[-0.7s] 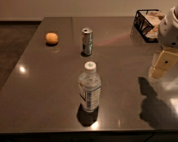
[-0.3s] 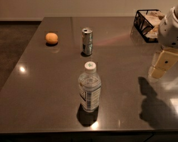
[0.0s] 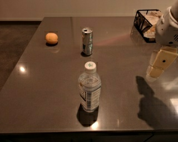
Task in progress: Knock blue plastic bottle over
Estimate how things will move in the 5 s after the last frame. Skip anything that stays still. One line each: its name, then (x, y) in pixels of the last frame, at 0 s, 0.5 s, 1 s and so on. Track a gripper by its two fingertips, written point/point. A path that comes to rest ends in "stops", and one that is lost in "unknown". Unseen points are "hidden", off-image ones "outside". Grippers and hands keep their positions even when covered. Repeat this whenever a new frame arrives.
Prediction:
clear plastic bottle with blue label: (90, 88) (90, 88) (90, 88) (90, 88) (90, 88) (90, 88) (90, 87) (91, 82) (97, 75) (103, 70) (107, 71)
robot gripper: (150, 80)/(144, 35) (144, 86)/(137, 39) (132, 97)/(124, 47) (116, 110)/(107, 57) (101, 113)/(97, 60) (90, 109)/(90, 64) (85, 100)/(86, 70) (84, 91)/(86, 73) (90, 83)/(92, 67) (97, 79)/(98, 64) (102, 79)/(103, 64)

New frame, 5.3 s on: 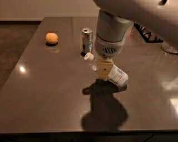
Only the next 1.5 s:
clear plastic bottle with blue label: (108, 71) (108, 73) (106, 75) (104, 79)
robot gripper: (103, 80)/(104, 65) (101, 81)/(102, 67) (100, 86)/(102, 67) (100, 91)/(101, 66)

